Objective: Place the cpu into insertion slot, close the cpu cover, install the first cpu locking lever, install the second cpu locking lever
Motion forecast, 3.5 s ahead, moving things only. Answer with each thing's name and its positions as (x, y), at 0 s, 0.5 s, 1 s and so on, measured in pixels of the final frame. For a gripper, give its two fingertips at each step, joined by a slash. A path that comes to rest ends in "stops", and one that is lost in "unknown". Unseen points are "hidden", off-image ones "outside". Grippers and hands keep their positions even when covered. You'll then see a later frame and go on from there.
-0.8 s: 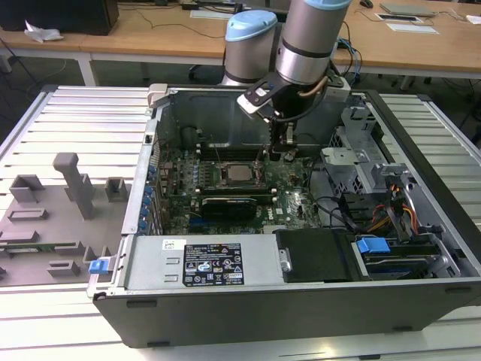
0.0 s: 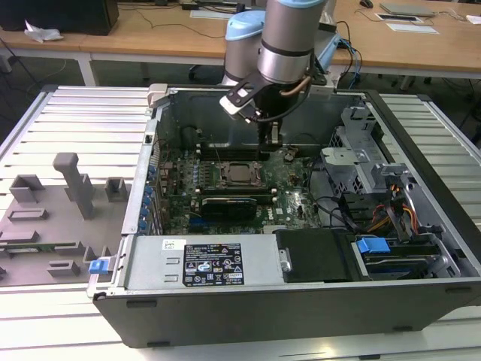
gripper: (263, 160)/(263, 159) (258, 161)/(258, 160) (249, 162)/(249, 162) (244, 164)/(244, 164) stops

